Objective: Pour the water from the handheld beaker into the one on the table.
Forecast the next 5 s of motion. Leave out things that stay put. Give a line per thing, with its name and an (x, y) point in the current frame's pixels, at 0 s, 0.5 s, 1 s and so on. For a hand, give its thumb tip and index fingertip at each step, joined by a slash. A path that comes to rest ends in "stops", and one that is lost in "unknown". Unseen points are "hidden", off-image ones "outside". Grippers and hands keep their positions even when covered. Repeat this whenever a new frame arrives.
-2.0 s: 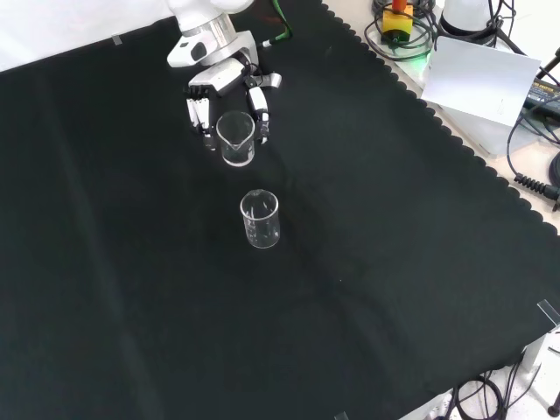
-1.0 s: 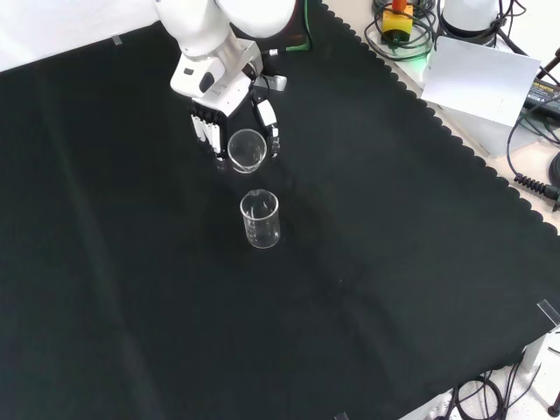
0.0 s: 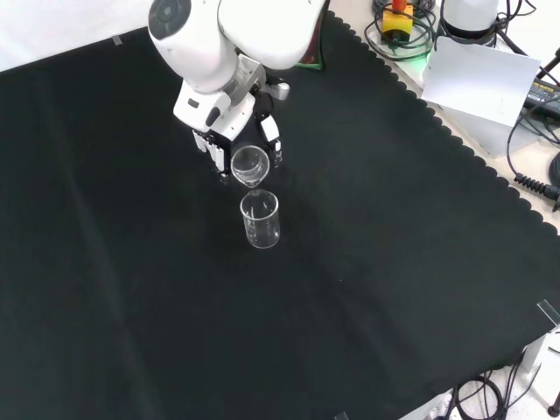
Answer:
clear glass beaker: (250, 163) (253, 162) (255, 161) (259, 163) stops
five-fingered robot hand: (277, 164)/(226, 181) (281, 163)/(228, 181) (283, 159)/(231, 180) (287, 162)/(234, 184) (289, 163)/(235, 184) (290, 163)/(237, 185) (292, 164)/(239, 185) (293, 165)/(241, 186) (292, 163)/(240, 185) stops

